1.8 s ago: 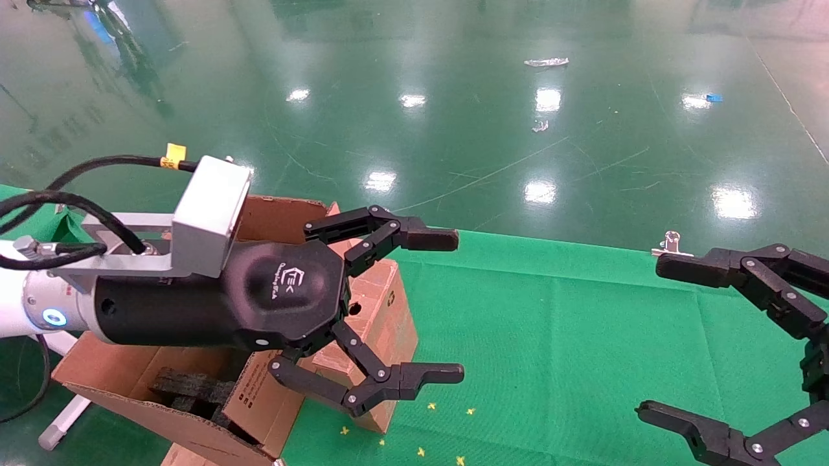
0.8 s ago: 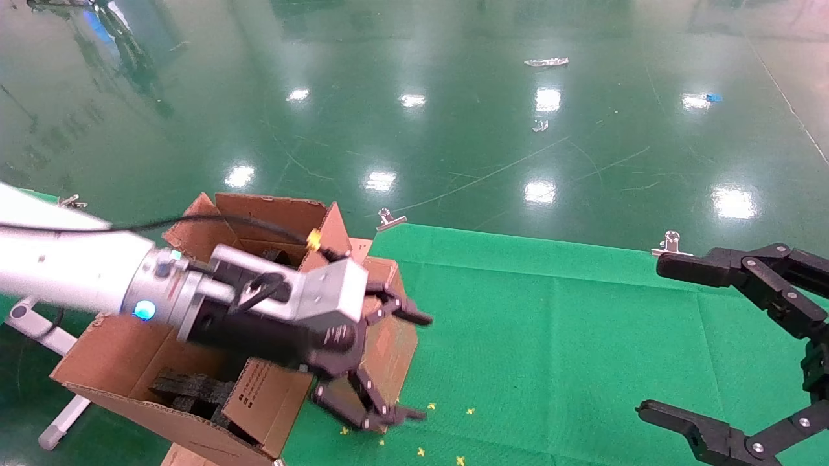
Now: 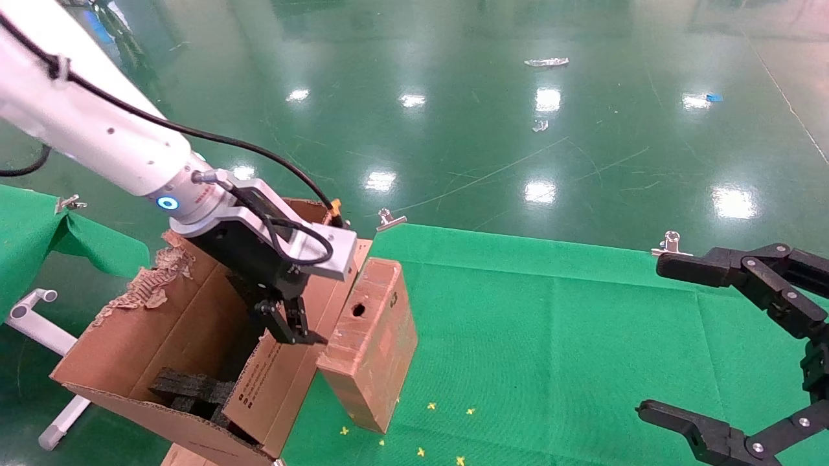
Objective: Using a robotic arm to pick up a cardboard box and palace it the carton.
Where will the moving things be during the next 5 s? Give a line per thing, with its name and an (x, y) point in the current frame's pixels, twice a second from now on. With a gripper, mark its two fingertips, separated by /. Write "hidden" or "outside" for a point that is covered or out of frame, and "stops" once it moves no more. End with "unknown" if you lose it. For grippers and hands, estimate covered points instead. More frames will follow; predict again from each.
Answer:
small brown cardboard box: (370, 346) (370, 346) (370, 346) (370, 346) (370, 346) (376, 346) (394, 338) (336, 212) (218, 166) (177, 238) (157, 266)
robot's left gripper: (357, 354)/(382, 297) (370, 368)/(389, 309) (393, 338)/(376, 297) (409, 352)/(382, 321) (408, 372)/(381, 339) (403, 380)/(382, 352) (398, 366)/(389, 349) (360, 210)/(354, 200) (242, 194)/(235, 188) (196, 269)/(189, 266) (176, 298)/(170, 295)
robot's right gripper: outside outside outside outside outside outside outside outside/(819, 452) stops

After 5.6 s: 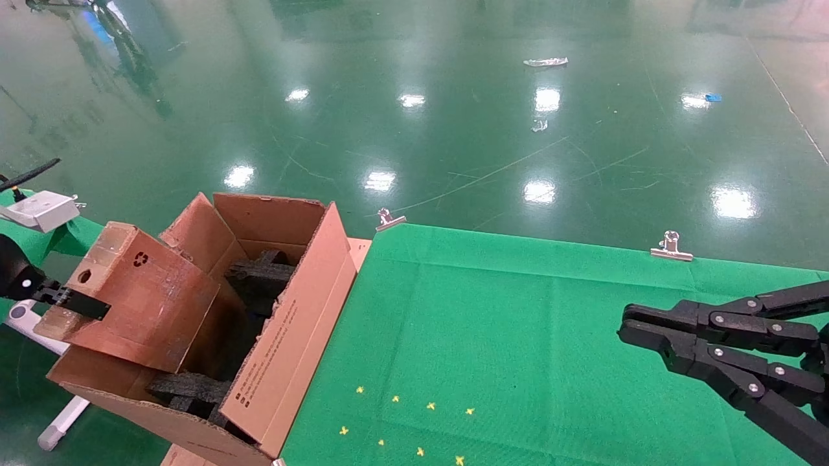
small brown cardboard box: (133, 300) (157, 310) (178, 319) (196, 327) (209, 331) (207, 325) (212, 330) (223, 344) (229, 352) stops
robot's left gripper: (149, 320)/(143, 316) (169, 332)/(162, 329) (192, 359)/(186, 355) (226, 357)/(221, 353) (232, 352)/(225, 346) (235, 339)/(218, 326) (250, 269)/(222, 249) (279, 202)/(250, 175) (375, 240)/(354, 208) (445, 280)/(429, 233) (480, 327)/(471, 252)
robot's right gripper: outside/(818, 457) outside/(823, 441) outside outside outside stops

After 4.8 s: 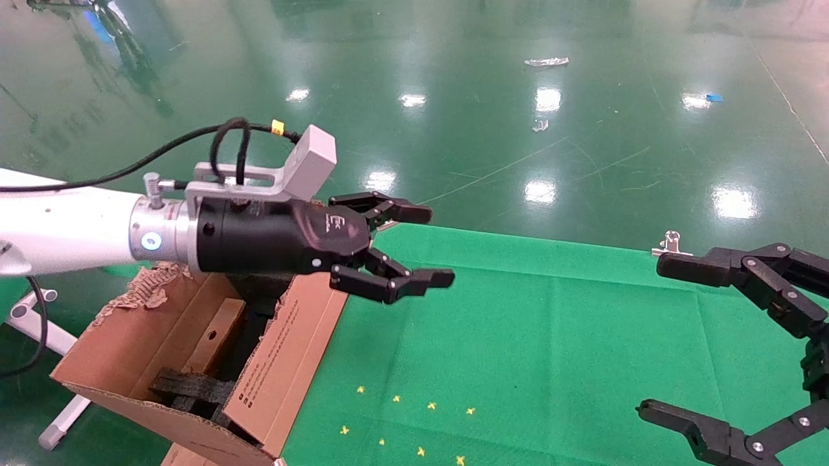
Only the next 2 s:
robot's left gripper: (471, 305)/(459, 244) (481, 376)/(480, 273) (472, 432)/(479, 300) (474, 420)/(479, 294) (474, 416)/(480, 292)

